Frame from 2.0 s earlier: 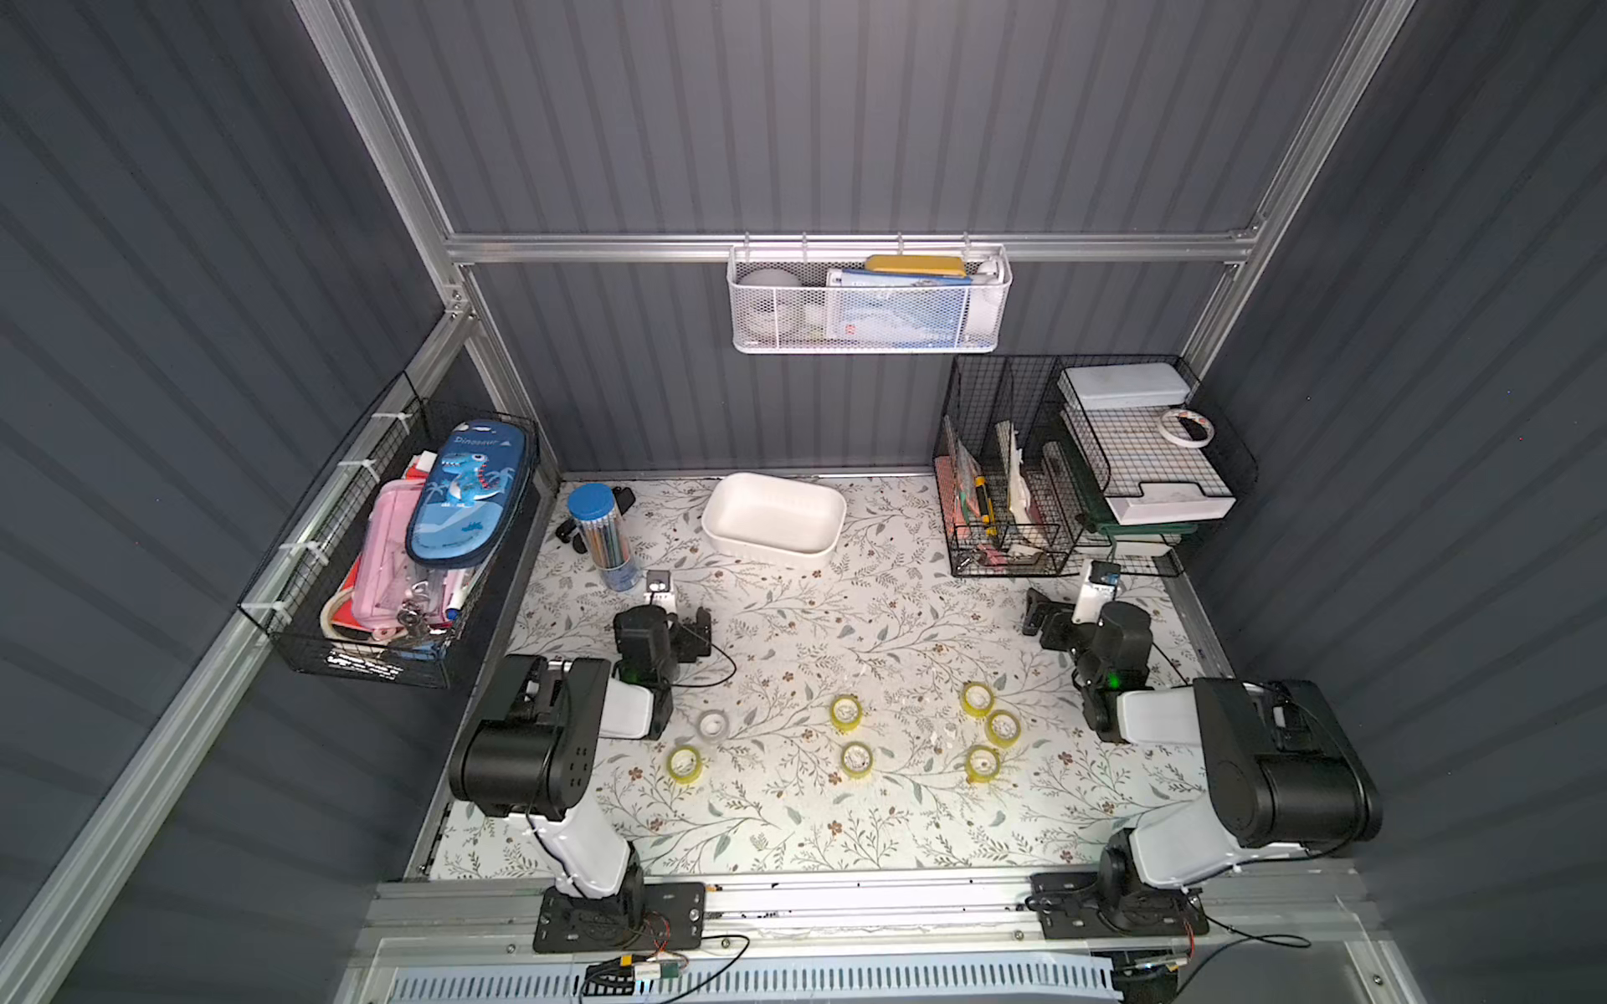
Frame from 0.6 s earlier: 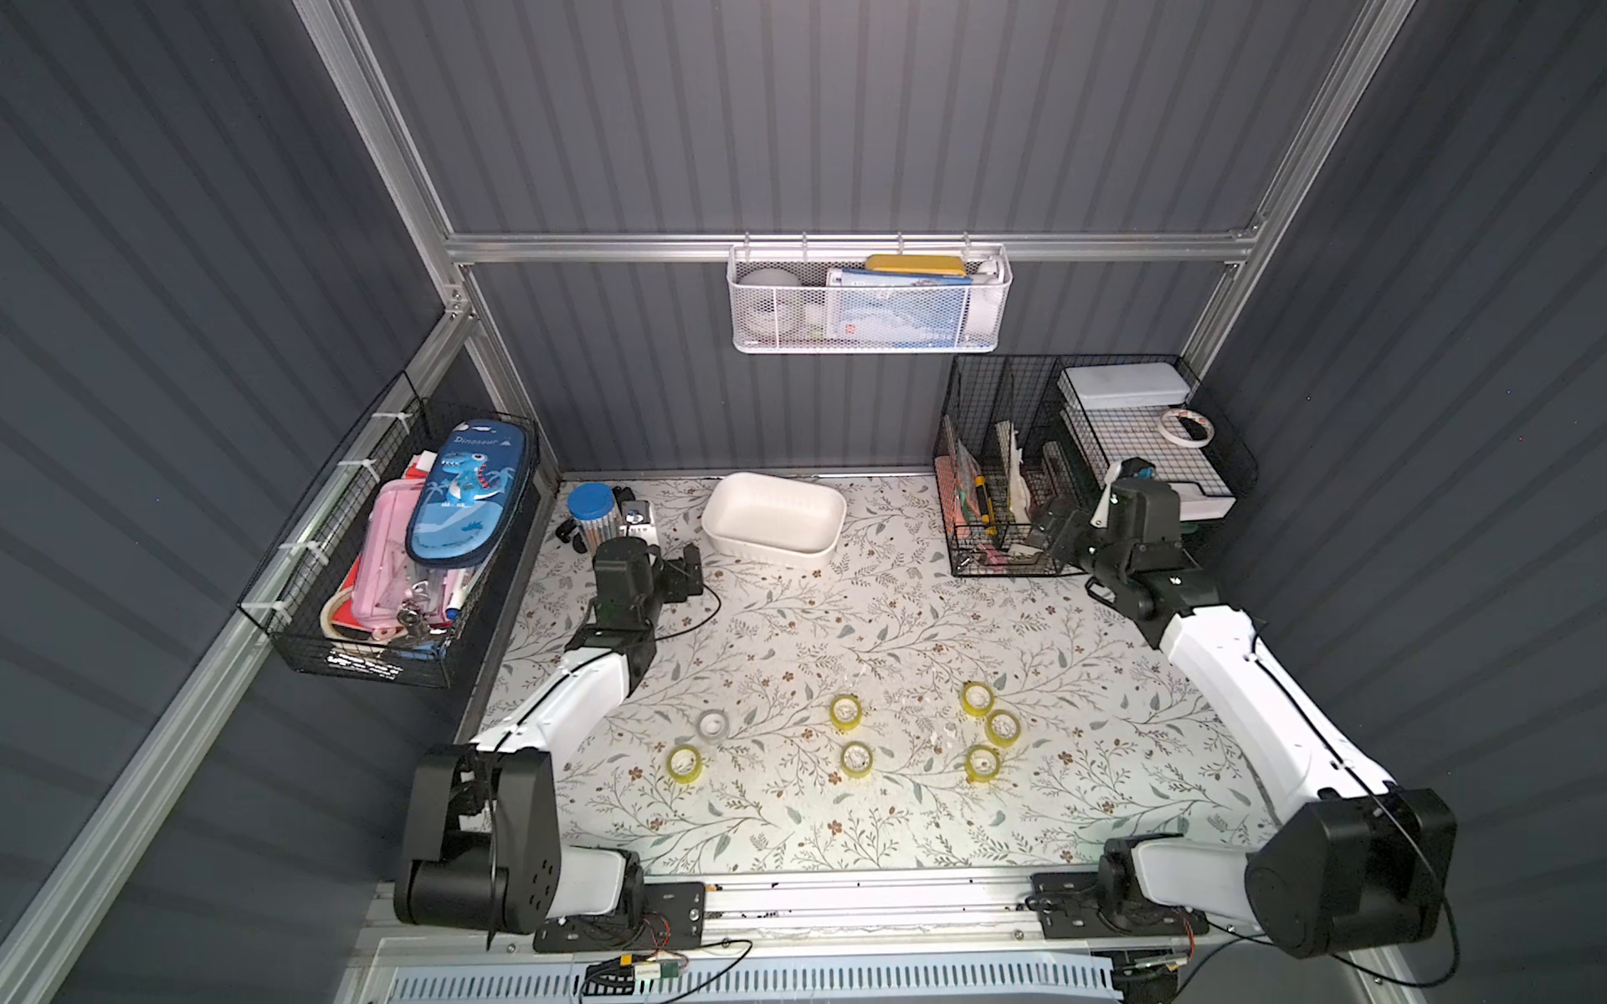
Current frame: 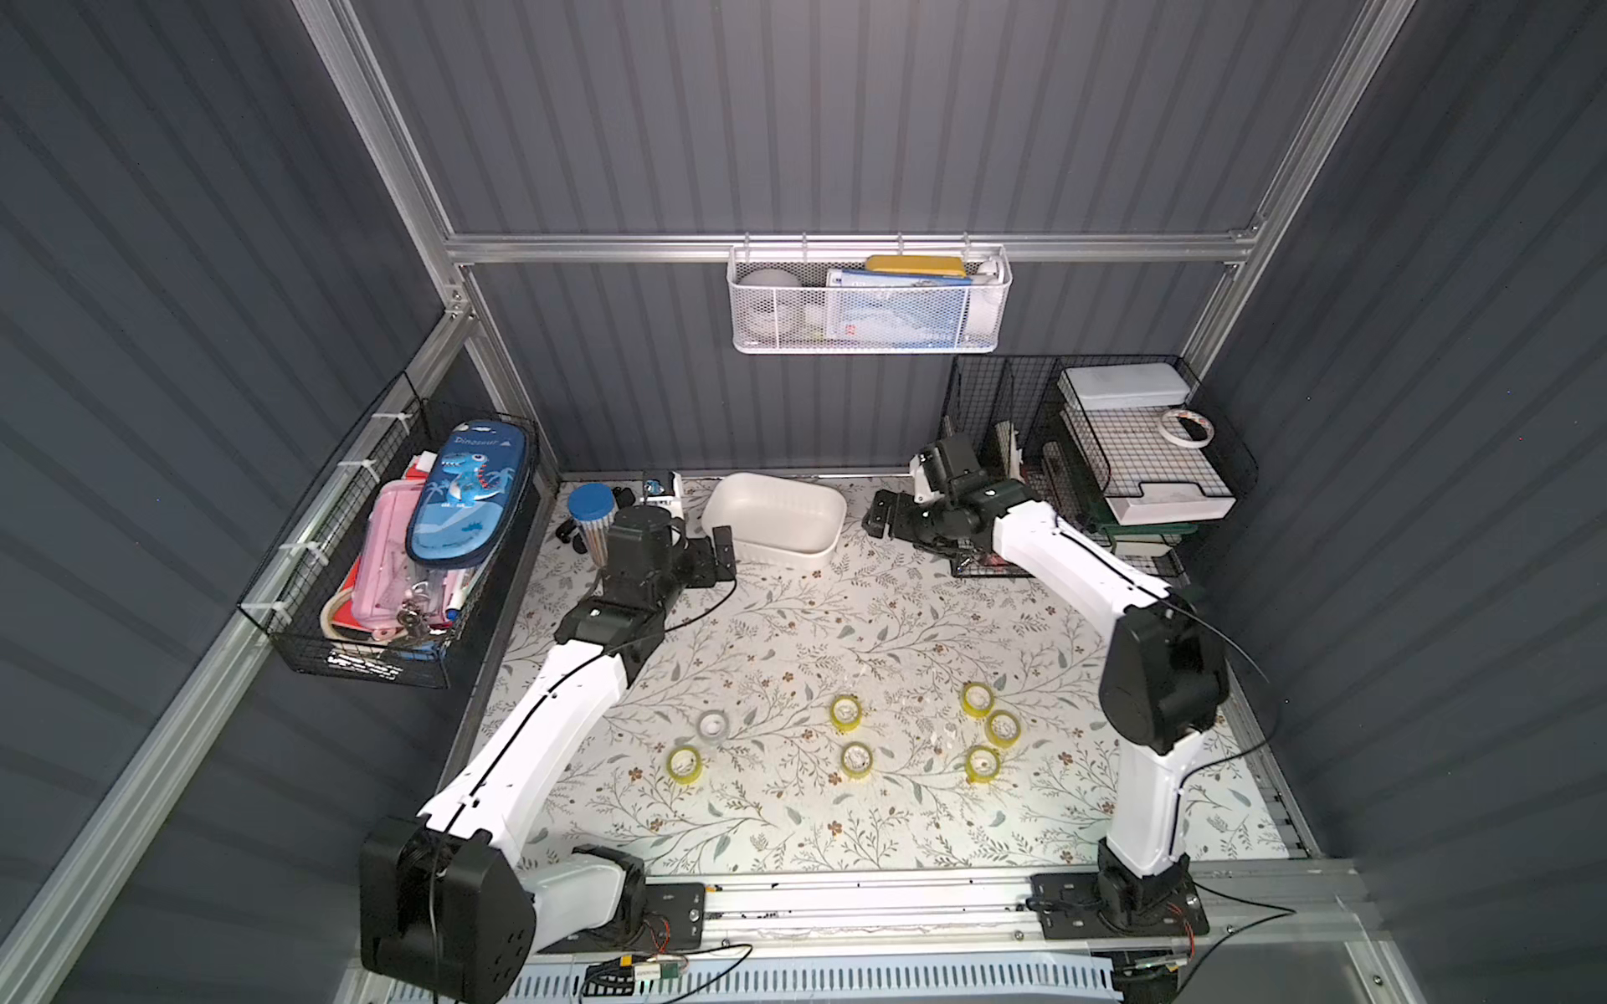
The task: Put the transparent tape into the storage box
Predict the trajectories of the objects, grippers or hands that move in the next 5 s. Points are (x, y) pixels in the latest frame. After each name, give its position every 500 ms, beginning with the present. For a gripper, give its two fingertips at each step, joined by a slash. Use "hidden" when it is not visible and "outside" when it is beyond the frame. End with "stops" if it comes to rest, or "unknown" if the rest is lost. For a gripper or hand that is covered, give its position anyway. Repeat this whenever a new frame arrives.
white storage box: (773, 520) (773, 520) (767, 528) (814, 570) (833, 595) stops
yellowish tape roll: (1002, 728) (1002, 728) (1002, 728) (1002, 728) (1002, 728) (1002, 728) (1002, 728) (1002, 728) (1002, 728) (1000, 726) (999, 660)
robot's left gripper: (661, 533)/(726, 532) (654, 559)/(720, 557) (657, 564)/(722, 563) (663, 564)/(729, 562) (675, 579)/(737, 570) (691, 586)/(751, 577) (687, 633)/(747, 623) (685, 651)/(745, 640) (687, 648)/(747, 637) (689, 646)/(749, 635) (687, 608)/(748, 598)
robot's right gripper: (863, 525)/(912, 537) (810, 536)/(852, 542) (824, 546)/(826, 546) (889, 562)/(891, 563) (907, 617)/(910, 617) (901, 604)/(925, 605) (969, 636)/(1017, 647) (999, 714)/(1030, 726) (1004, 729)/(1030, 740) (1010, 729)/(1014, 730) (1008, 659)/(1014, 661)

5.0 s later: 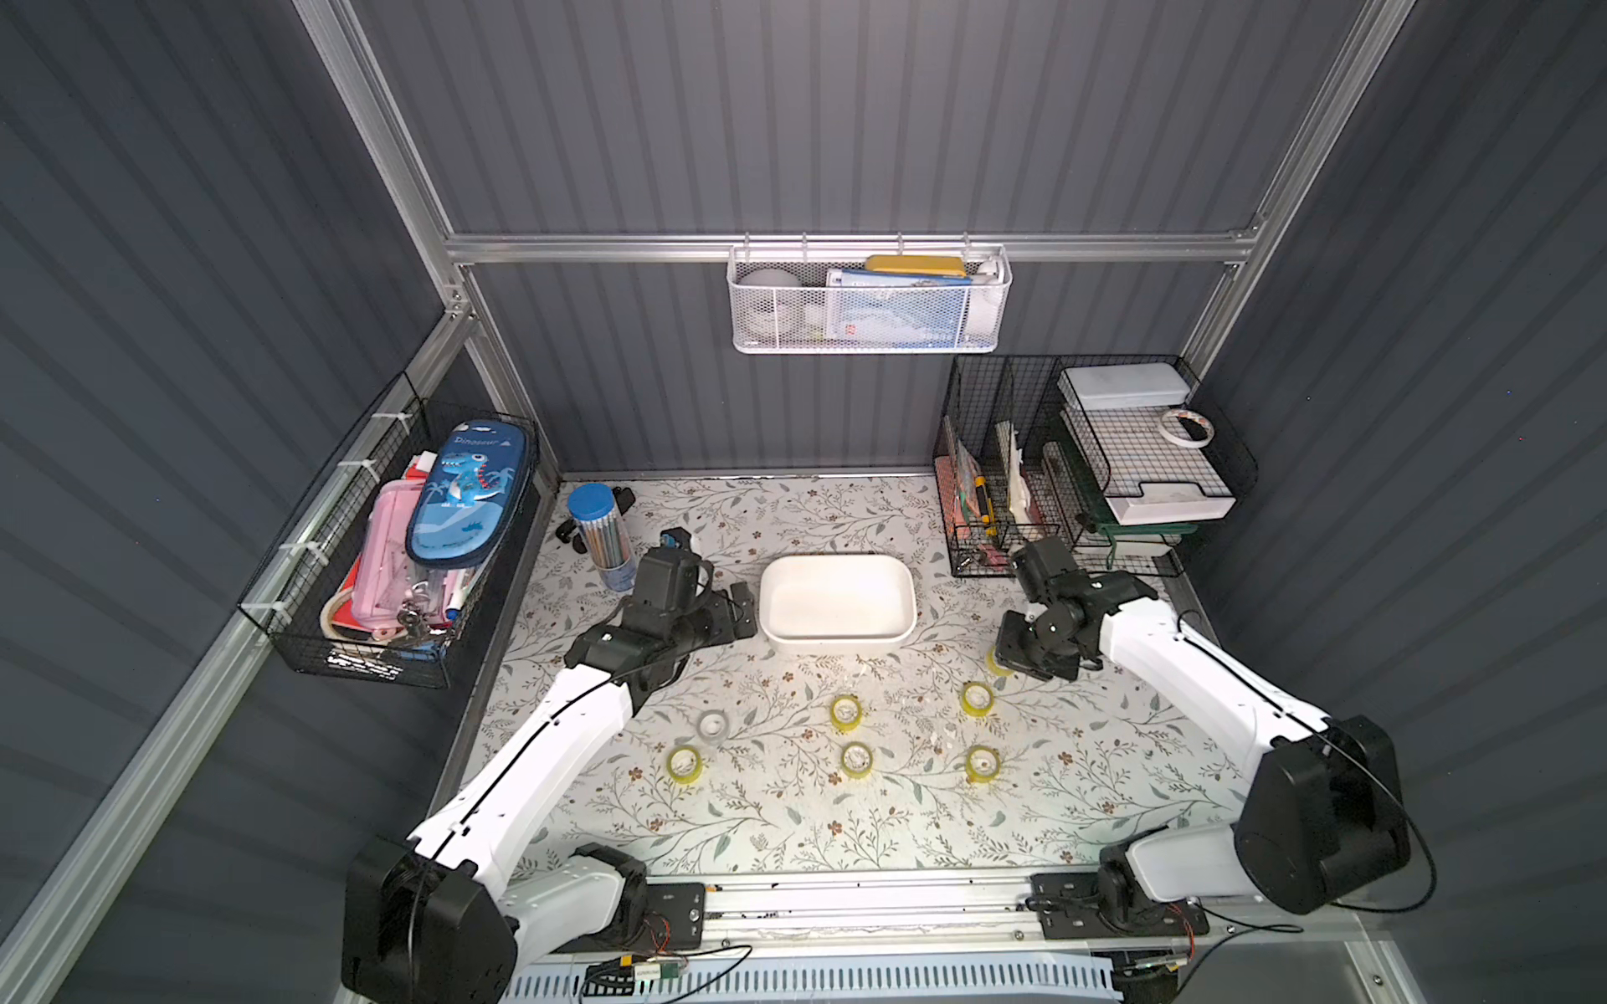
yellowish tape roll: (999, 660) (914, 585) (874, 587) stops
robot's left gripper: (687, 608)/(748, 598) (684, 597)/(747, 587) (682, 600)/(745, 590) (682, 600)/(745, 591) (681, 601)/(745, 592) (681, 605)/(744, 595) (681, 604)/(744, 595) (681, 605)/(744, 596) (680, 609)/(743, 600) (678, 623)/(741, 614) (687, 699)/(743, 687)
robot's right gripper: (1008, 659)/(1014, 661) (921, 587)/(926, 587) (880, 589)/(885, 588) (879, 584)/(884, 584) (876, 582)/(886, 581) (870, 593)/(891, 589) (866, 584)/(891, 580) (841, 571)/(860, 568) (833, 591)/(850, 588) (836, 589)/(855, 586) (883, 573)/(903, 571)

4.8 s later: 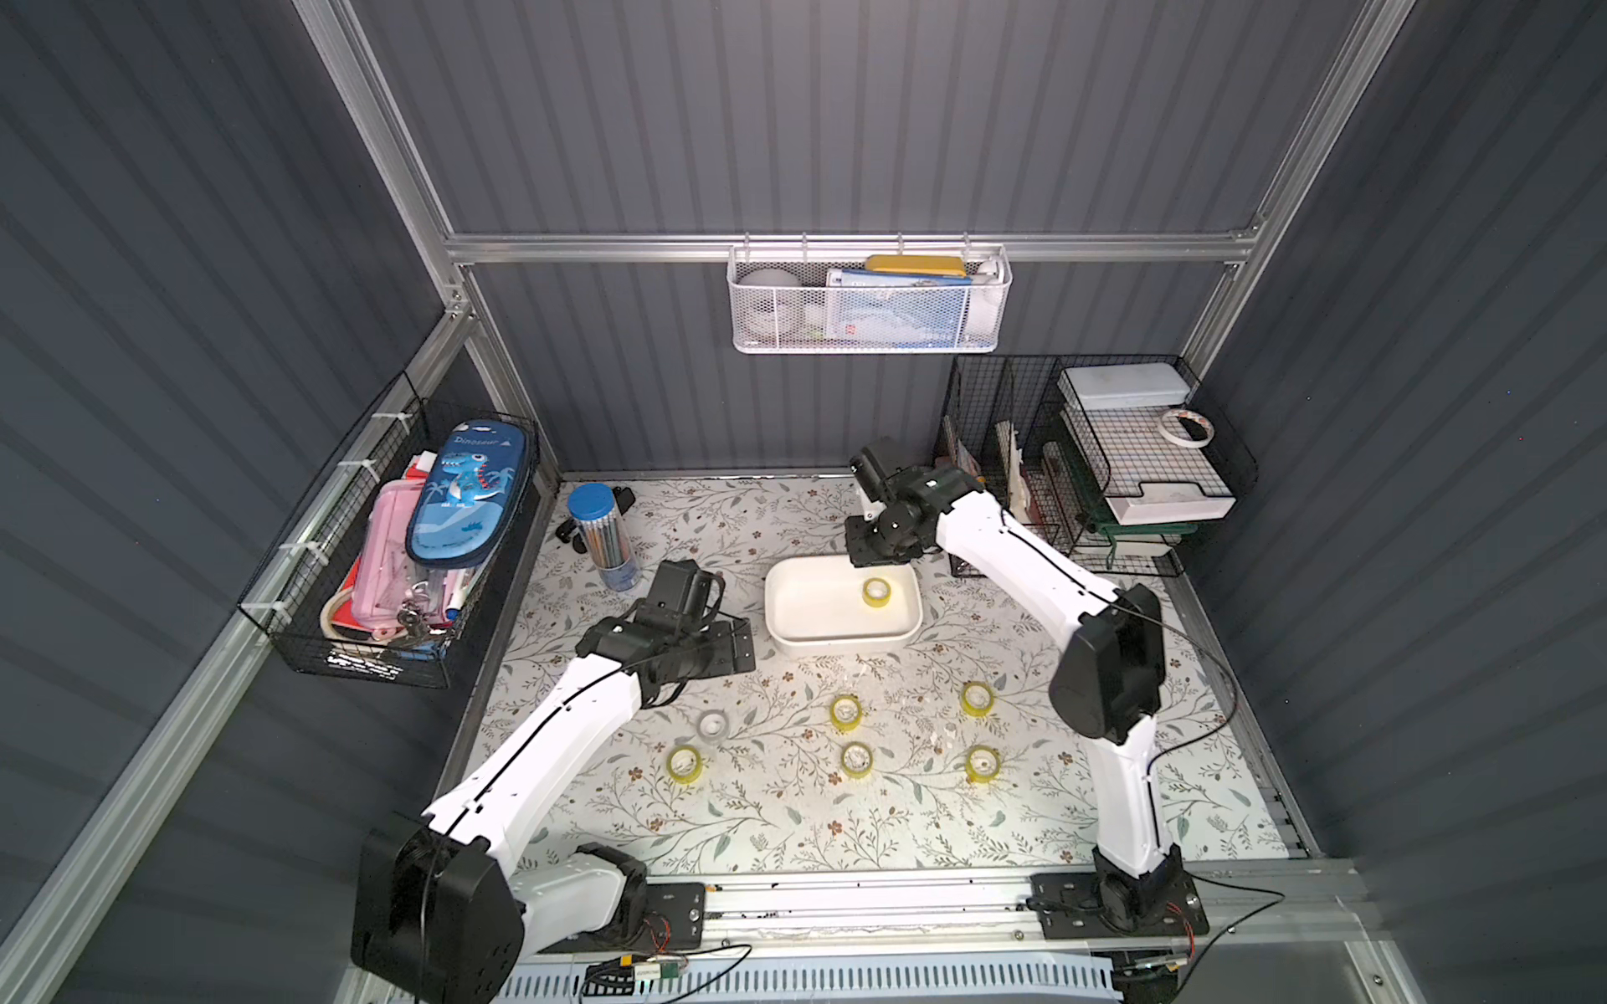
clear whitish tape roll: (713, 725) (713, 725) (713, 725) (713, 725) (712, 721) hidden hidden hidden hidden (846, 592) (846, 592)
robot's left gripper: (685, 657)/(747, 648) (690, 716)/(738, 701) (678, 732)/(718, 719) (672, 738)/(710, 724) (690, 727)/(700, 723) (712, 607)/(715, 606) (802, 582)/(805, 582) (825, 587)/(828, 587) (836, 589)/(839, 589) (832, 588)/(846, 588) (810, 571)/(845, 571)
robot's right gripper: (853, 557)/(873, 554) (899, 601)/(920, 599) (902, 599)/(923, 597) (902, 598)/(923, 597) (904, 597)/(926, 596) (907, 591)/(947, 591) (910, 599)/(950, 599) (922, 616)/(963, 617) (934, 627)/(975, 628) (937, 629)/(980, 630) (969, 646)/(1011, 652)

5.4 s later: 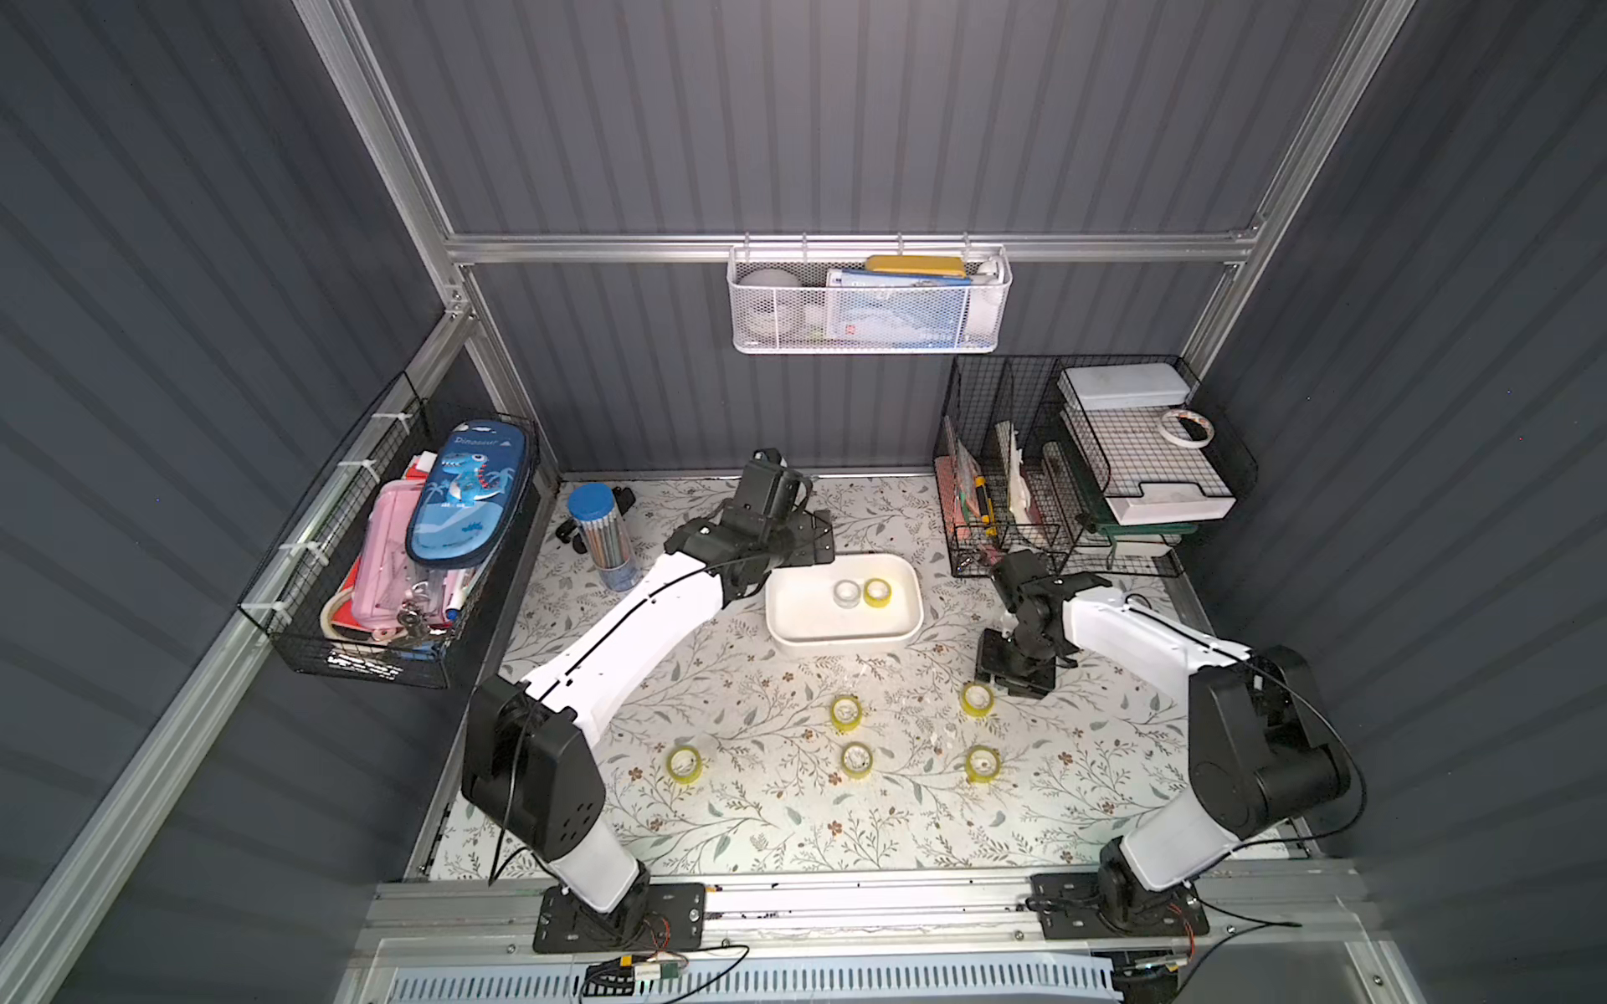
yellowish tape roll: (977, 698) (977, 698) (975, 684) (954, 602) (893, 578) (816, 597) stops
robot's left gripper: (761, 535)/(824, 532) (754, 553)/(817, 551) (749, 569)/(811, 567) (745, 573)/(807, 570) (709, 599)/(772, 588) (703, 602)/(766, 589) (701, 603)/(763, 590) (702, 605)/(764, 591) (703, 603)/(766, 590) (705, 606)/(767, 595) (716, 623)/(778, 621)
robot's right gripper: (976, 682)/(1007, 690) (976, 698)/(1002, 706) (985, 695)/(986, 695) (973, 602)/(978, 602) (877, 572)/(881, 571) (821, 598)/(825, 597) (812, 592)/(816, 591) (821, 595)/(825, 594) (818, 596)/(831, 590) (815, 575)/(834, 568) (918, 647)/(945, 642)

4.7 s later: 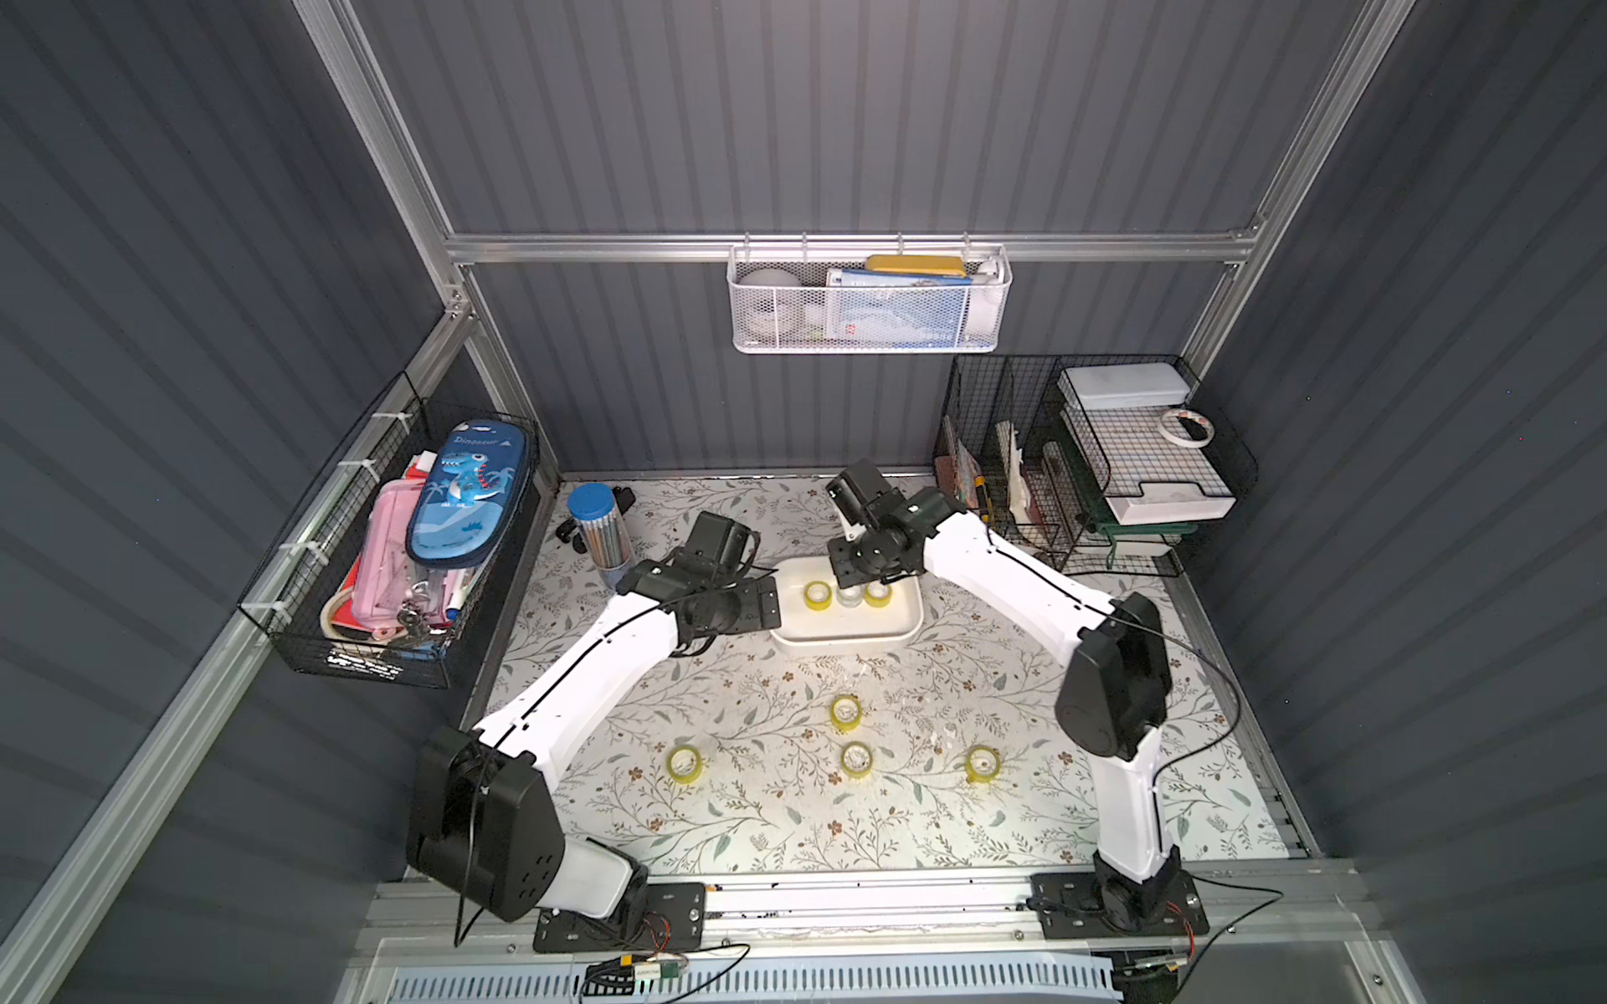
yellowish tape roll: (982, 763) (982, 763) (982, 763) (977, 751) (956, 690) (934, 630) (908, 625) (881, 620) stops
robot's left gripper: (706, 617)/(769, 608) (730, 624)/(791, 625) (743, 627)/(803, 629) (744, 628)/(803, 630) (743, 628)/(803, 630) (739, 612)/(800, 615) (733, 607)/(795, 609) (733, 605)/(795, 605) (730, 604)/(792, 604) (728, 605)/(790, 605) (740, 652)/(799, 657)
robot's right gripper: (838, 573)/(864, 565) (962, 716)/(991, 714) (980, 756)/(1010, 759) (983, 765)/(1011, 769) (986, 754)/(991, 755) (941, 628)/(947, 628) (890, 603)/(895, 602) (891, 620)/(895, 619) (886, 617)/(897, 615) (875, 605)/(895, 601) (898, 580)/(921, 580)

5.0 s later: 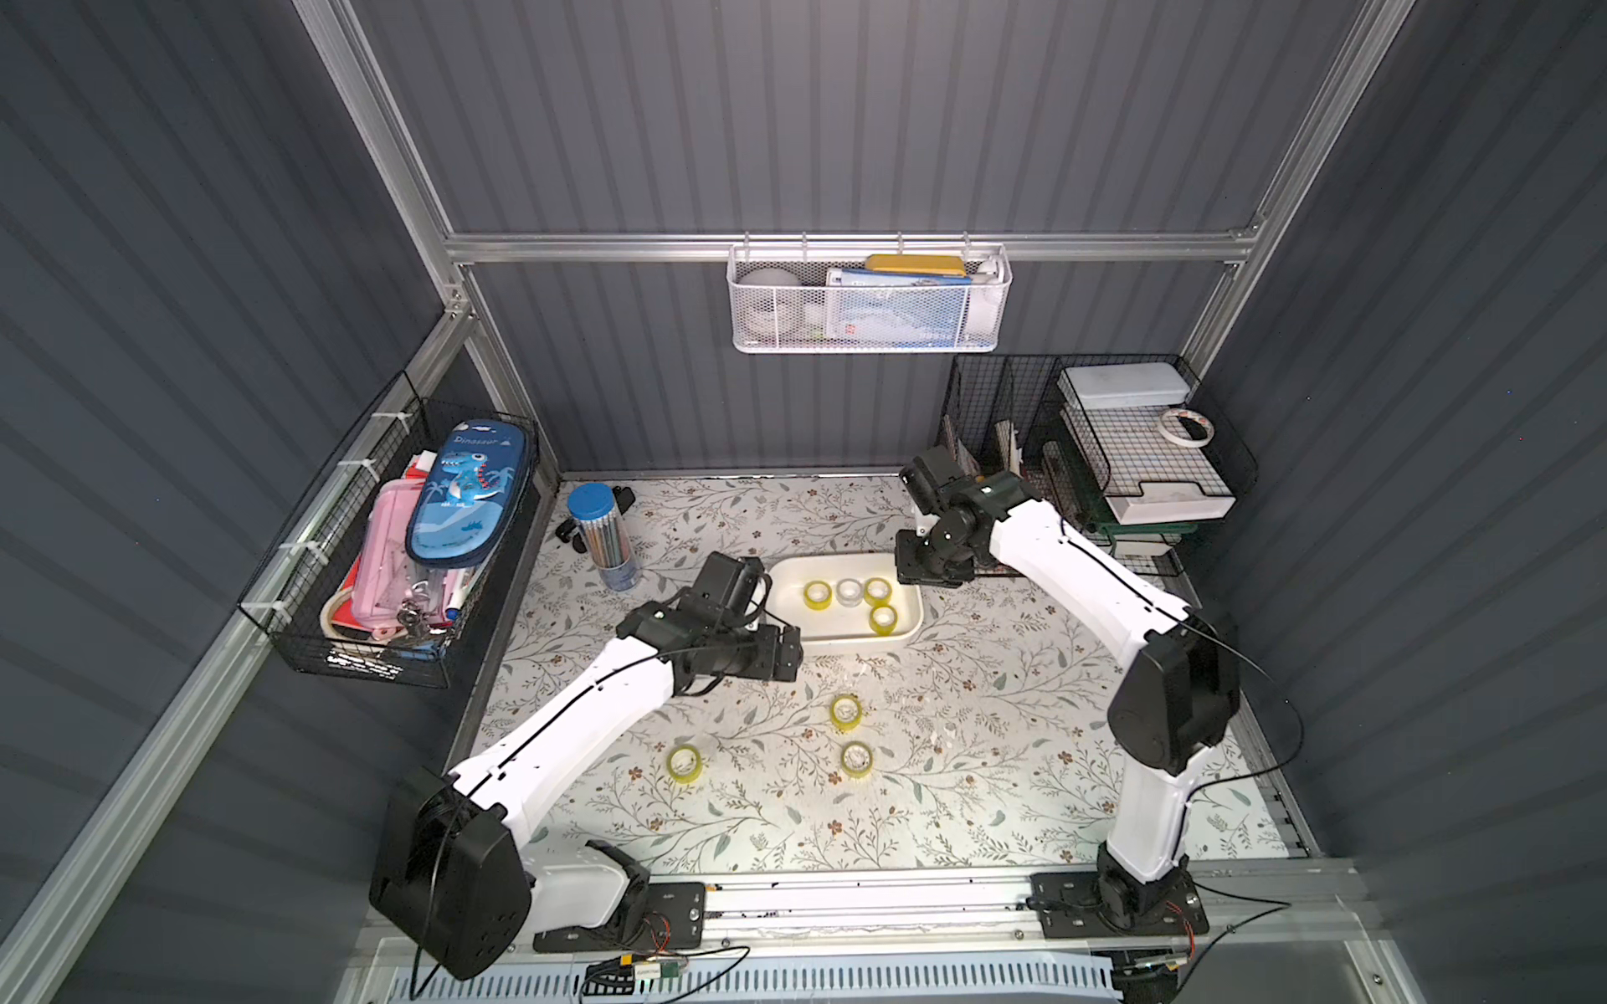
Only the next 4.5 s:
yellowish tape roll: (846, 713) (846, 713) (846, 713) (846, 713) hidden hidden hidden (849, 620) stops
robot's left gripper: (740, 652)/(798, 657) (771, 686)/(827, 690) (785, 691)/(837, 696) (797, 703)/(846, 711) (818, 701)/(823, 701) (808, 683)/(814, 683) (824, 594)/(829, 595) (835, 615)/(840, 616) (838, 622)/(843, 623) (835, 624)/(849, 626)
robot's right gripper: (898, 580)/(921, 580) (922, 609)/(945, 610) (936, 613)/(960, 614) (947, 618)/(970, 620) stops

